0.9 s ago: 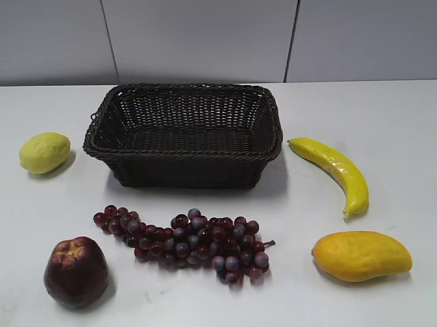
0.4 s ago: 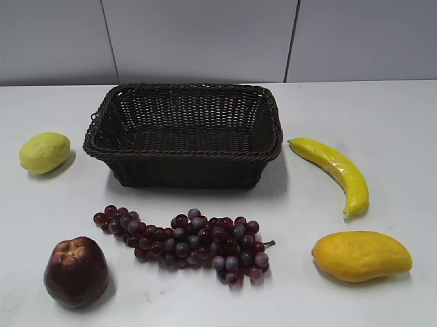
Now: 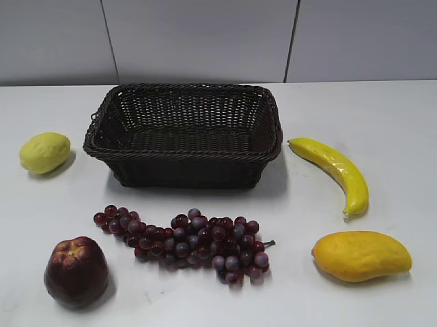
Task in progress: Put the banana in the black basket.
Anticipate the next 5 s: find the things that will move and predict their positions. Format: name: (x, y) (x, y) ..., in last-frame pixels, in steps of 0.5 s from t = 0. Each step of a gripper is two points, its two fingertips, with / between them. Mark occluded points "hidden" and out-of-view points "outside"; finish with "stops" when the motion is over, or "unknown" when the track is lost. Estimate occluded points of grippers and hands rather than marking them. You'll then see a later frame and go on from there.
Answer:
yellow banana: (337, 170) (337, 170) (337, 170) (337, 170) (338, 170) (338, 169) (339, 169) (308, 142) (267, 106) (226, 70) (201, 112)
robot's right gripper: outside outside (430, 144)/outside (378, 131)/(415, 125) (332, 141)/(367, 131) (330, 167)/(360, 157) (330, 174)/(352, 167) (334, 170)/(352, 164) (325, 78)/(344, 74) (227, 52)/(245, 45) (207, 108)/(224, 98)

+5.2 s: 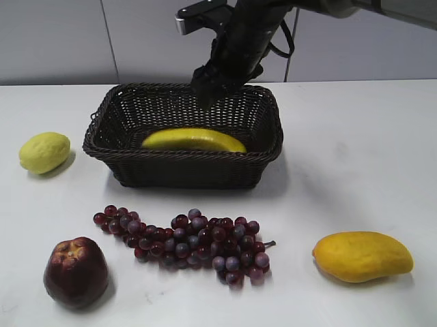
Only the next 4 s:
robot's right gripper: (204, 107)/(228, 92) (215, 93)/(241, 76) (278, 36)/(313, 14) (365, 96)/(410, 73) outside outside stops

